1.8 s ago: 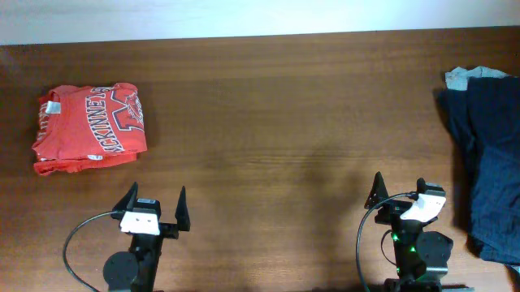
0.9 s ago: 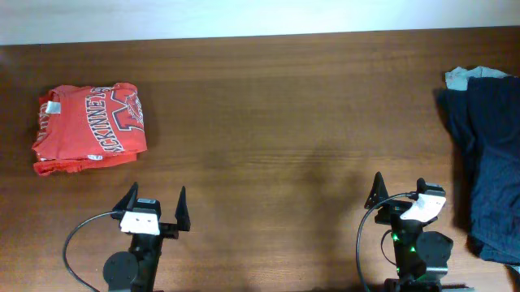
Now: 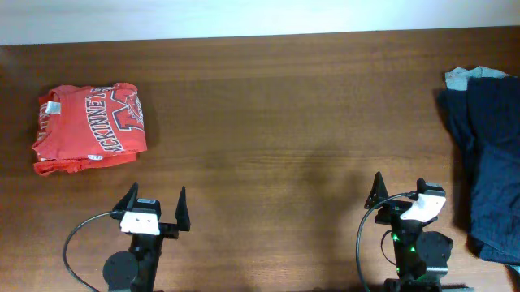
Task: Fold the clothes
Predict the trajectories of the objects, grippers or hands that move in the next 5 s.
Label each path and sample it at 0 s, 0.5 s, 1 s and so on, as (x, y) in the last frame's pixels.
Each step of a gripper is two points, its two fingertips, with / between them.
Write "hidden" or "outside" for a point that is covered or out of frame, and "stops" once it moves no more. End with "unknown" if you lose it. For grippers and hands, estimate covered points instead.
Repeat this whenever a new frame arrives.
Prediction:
robot's left gripper: (138, 183)/(182, 188) (136, 184)/(180, 187) (133, 184)/(178, 187) (130, 185)/(175, 186) (134, 184)/(178, 186) (131, 164)/(176, 167) (144, 108)/(185, 110) (147, 94)/(188, 95) (215, 98)/(249, 107) stops
robot's right gripper: (379, 174)/(419, 180) (379, 174)/(419, 180) (379, 174)/(419, 180) (387, 171)/(427, 178) (389, 171)/(429, 179) (399, 162)/(442, 173) (400, 119)/(447, 128) (423, 134)/(469, 153) (467, 149)/(506, 175) (453, 160)/(489, 173) (493, 177)/(493, 177)

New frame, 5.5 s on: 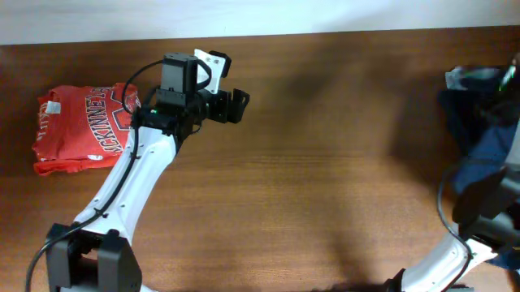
navy blue shorts: (487, 157) (404, 107) (342, 64) (299, 46) (272, 50) (268, 93) (268, 103) (268, 102) (269, 103) (273, 104) (278, 106)
robot's left gripper: (215, 89)/(247, 97) (163, 73)/(201, 79) (162, 82)/(201, 87) (162, 83)/(201, 88) (152, 82)/(191, 86) (152, 81)/(191, 85) (152, 82)/(191, 86) (176, 88)/(208, 90) (191, 88)/(219, 94) (204, 91)/(225, 101) (214, 97)/(214, 97)
robot's right gripper: (489, 117)/(489, 118) (413, 10)/(413, 10) outside outside outside (232, 26)/(256, 30) (251, 70)/(283, 69) (330, 29)/(361, 33) (293, 44)/(321, 40) (292, 46)/(320, 42) (305, 45)/(330, 43)

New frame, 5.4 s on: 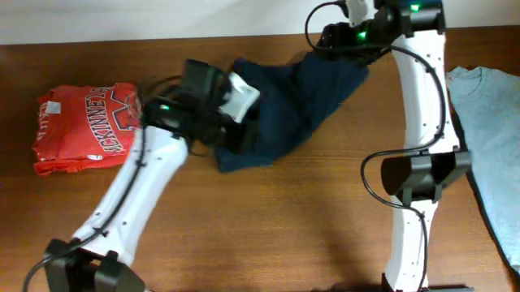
navy blue shorts: (281, 107) (283, 117) (281, 117) (281, 117) (281, 117) (283, 115) (286, 113) (302, 114) (340, 118) stops
robot's left gripper: (257, 135)/(257, 135) (261, 136)/(290, 159) (116, 50)/(163, 47) (60, 62)/(107, 46) (61, 62)/(107, 47) (61, 63)/(107, 47) (67, 67)/(112, 51) (86, 66)/(129, 51) (103, 63)/(147, 52) (127, 54)/(170, 50) (115, 58)/(159, 52)
robot's right gripper: (316, 52)/(340, 54) (339, 39)/(363, 43) (284, 71)/(313, 54) (227, 133)/(240, 94) (227, 156)/(231, 119) (243, 114)/(244, 107) (272, 48)/(272, 48) (396, 55)/(396, 55) (414, 52)/(438, 65) (354, 59)/(387, 66) (322, 56)/(368, 59)

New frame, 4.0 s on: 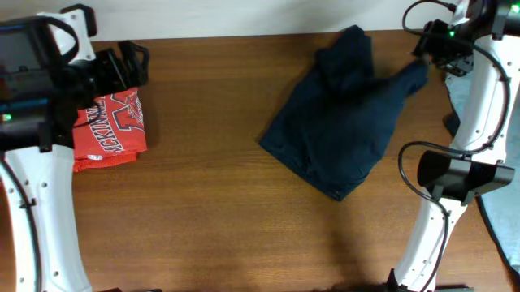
navy blue shorts: (340, 118) (340, 118) (340, 118) (340, 118) (340, 118) (340, 118) (350, 120) (374, 128) (382, 135) stops
robot's left gripper: (103, 63)/(147, 52) (127, 54)/(170, 50) (115, 58)/(159, 52) (116, 59)/(159, 53) (116, 59)/(159, 53) (116, 59)/(159, 53) (116, 60)/(159, 54) (117, 62)/(160, 56) (161, 71)/(194, 69) (267, 105)/(267, 105) (323, 141)/(323, 141)
robot's right gripper: (414, 52)/(438, 65) (354, 59)/(387, 66) (322, 56)/(368, 59) (319, 95)/(360, 95) (317, 105)/(347, 116) (338, 121)/(340, 122) (408, 134)/(408, 134) (454, 155)/(466, 163) (446, 139)/(475, 159) (419, 118)/(419, 118) (430, 104)/(430, 104)

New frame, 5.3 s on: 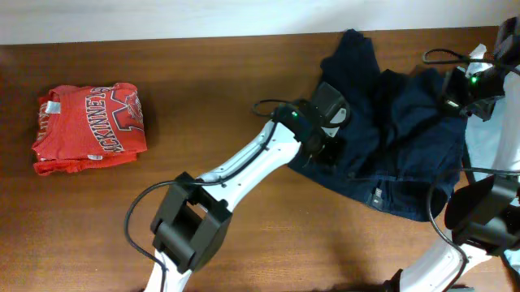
navy blue shorts: (382, 135) (379, 134) (366, 131) (353, 131) (353, 131) (353, 131) (345, 128) (300, 113) (283, 107) stops
robot's left gripper: (336, 157)/(336, 157) (321, 162)/(321, 162) (280, 139)/(280, 139) (202, 91)/(202, 91) (256, 112)/(268, 115) (292, 136)/(303, 144) (278, 133)/(289, 141) (217, 86)/(233, 92) (219, 75)/(240, 83) (225, 85)/(248, 91) (234, 103)/(254, 107)
robot's right gripper: (437, 109)/(438, 109) (439, 109)/(440, 110) (439, 110)/(440, 110) (438, 109)/(441, 111) (433, 107)/(445, 114) (432, 106)/(446, 114) (432, 106)/(446, 114) (432, 106)/(446, 114) (432, 106)/(446, 114) (452, 111)/(474, 122) (446, 117)/(473, 129)

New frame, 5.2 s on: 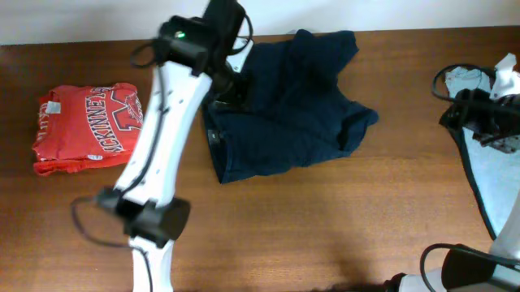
navy blue shorts: (283, 107) (283, 107) (283, 107) (282, 108) (277, 113) (271, 121) stops
robot's left gripper: (226, 97)/(251, 102) (165, 115)/(208, 116) (210, 126)/(242, 121) (215, 157)/(241, 153) (215, 167)/(215, 167) (190, 175)/(206, 173) (193, 141)/(218, 137) (212, 152)/(237, 151) (206, 154)/(231, 152) stops
robot's right gripper: (441, 121)/(473, 134) (462, 130)/(511, 146) (433, 91)/(470, 106) (413, 90)/(448, 103) (413, 90)/(448, 102) (402, 91)/(438, 101) (388, 93)/(422, 98) (358, 88)/(387, 83) (344, 97)/(370, 89) (317, 106)/(338, 98) (305, 106)/(324, 99)

